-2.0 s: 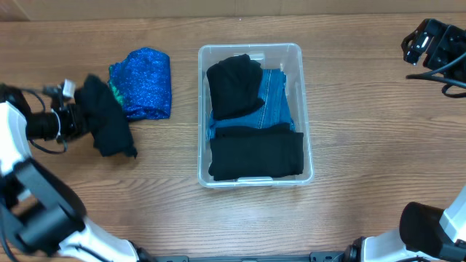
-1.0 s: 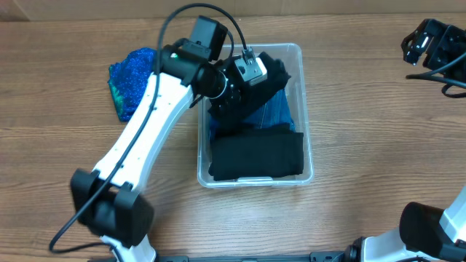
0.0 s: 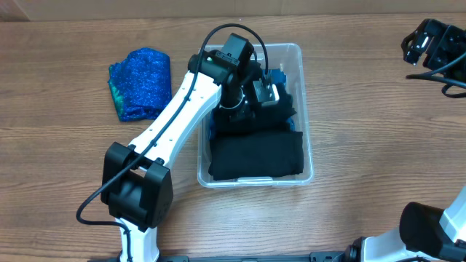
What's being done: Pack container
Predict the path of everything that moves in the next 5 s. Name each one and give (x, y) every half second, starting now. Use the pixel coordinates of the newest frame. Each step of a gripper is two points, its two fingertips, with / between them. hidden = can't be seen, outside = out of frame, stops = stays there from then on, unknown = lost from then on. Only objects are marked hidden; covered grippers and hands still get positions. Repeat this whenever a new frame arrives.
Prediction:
blue sequined garment: (141, 85) (141, 85) (141, 85) (141, 85) (141, 85) (141, 85) (141, 85) (146, 84) (157, 80) (159, 78) (155, 75)
robot's left gripper: (244, 106)/(248, 122) (244, 44)/(266, 76) (259, 99)/(266, 104) (250, 94)/(269, 106) (134, 24)/(175, 35) (76, 77)/(102, 65) (99, 99)/(119, 89) (111, 101)/(129, 93) (135, 91)/(150, 87) (145, 92)/(149, 90) (142, 80)/(143, 79)

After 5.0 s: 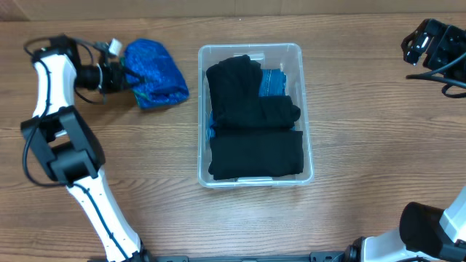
blue sequined garment: (155, 75) (169, 29) (214, 44) (237, 56) (247, 66) (243, 70) (245, 74) (252, 74) (250, 76) (251, 78) (251, 81)
robot's left gripper: (142, 80)/(143, 79) (157, 29)/(159, 29) (233, 38)/(234, 37) (244, 65)/(245, 65) (259, 68)/(260, 67) (257, 74)/(258, 73) (263, 85)/(264, 84) (273, 79)/(274, 78) (264, 82)/(266, 81) (260, 97)/(285, 72) (256, 77)/(285, 48)

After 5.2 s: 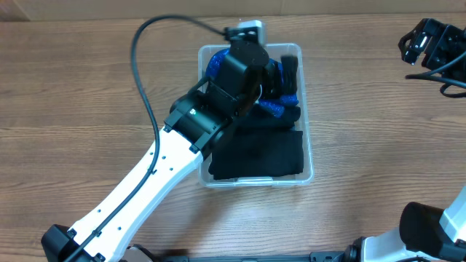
robot's left gripper: (252, 64)/(294, 60) (256, 46)/(282, 79) (232, 73)/(246, 87) (228, 104)/(232, 107) (197, 69)/(234, 89) (86, 70)/(135, 65) (51, 106)/(102, 94) (73, 161)/(122, 151) (80, 173)/(128, 164) stops
robot's right gripper: (402, 43)/(445, 62) (402, 43)/(445, 62) (402, 43)/(445, 62) (402, 43)/(445, 62) (402, 43)/(445, 61) (371, 21)/(416, 28) (402, 45)/(451, 56) (385, 121)/(434, 129) (374, 152)/(420, 162) (369, 136)/(418, 132) (345, 137)/(389, 129)

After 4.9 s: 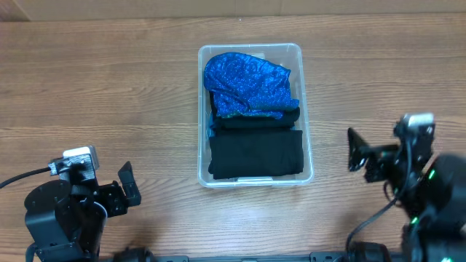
robot's left gripper: (81, 175)/(128, 165) (81, 175)/(129, 165) (81, 175)/(129, 165) (81, 175)/(129, 165) (85, 174)/(132, 166) (93, 175)/(137, 166) (104, 155)/(144, 149) (111, 160)/(147, 152) stops
robot's right gripper: (349, 131)/(394, 124) (339, 150)/(382, 141) (337, 152)/(376, 150) stops

